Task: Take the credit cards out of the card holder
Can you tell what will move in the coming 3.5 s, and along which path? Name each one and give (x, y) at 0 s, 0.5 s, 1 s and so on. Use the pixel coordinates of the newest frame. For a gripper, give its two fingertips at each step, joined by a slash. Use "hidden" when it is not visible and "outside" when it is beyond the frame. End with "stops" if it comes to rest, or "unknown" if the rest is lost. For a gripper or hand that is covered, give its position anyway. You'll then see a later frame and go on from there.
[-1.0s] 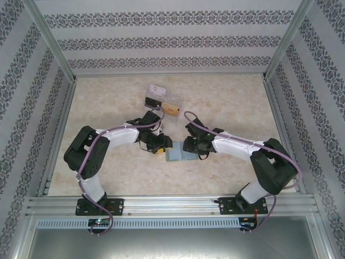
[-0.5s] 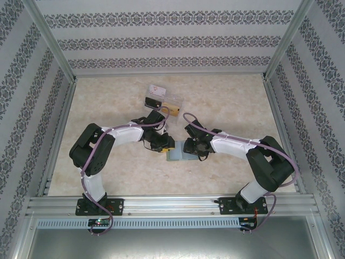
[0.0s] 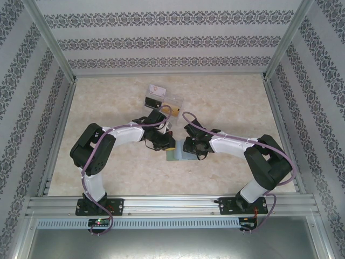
robot's left gripper: (175, 148)/(175, 148) (173, 148)/(173, 148) (173, 149)/(173, 149) (170, 148)/(175, 147) (134, 120)/(151, 114) (94, 126)/(114, 120) (94, 125)/(113, 123) (102, 123)/(120, 122)
robot's right gripper: (187, 149)/(192, 150) (191, 147)/(198, 149) (191, 149)/(192, 150) (186, 146)/(190, 147) (208, 115)/(227, 119) (237, 118)/(258, 124) (232, 120)/(252, 122) (224, 117)/(243, 118)

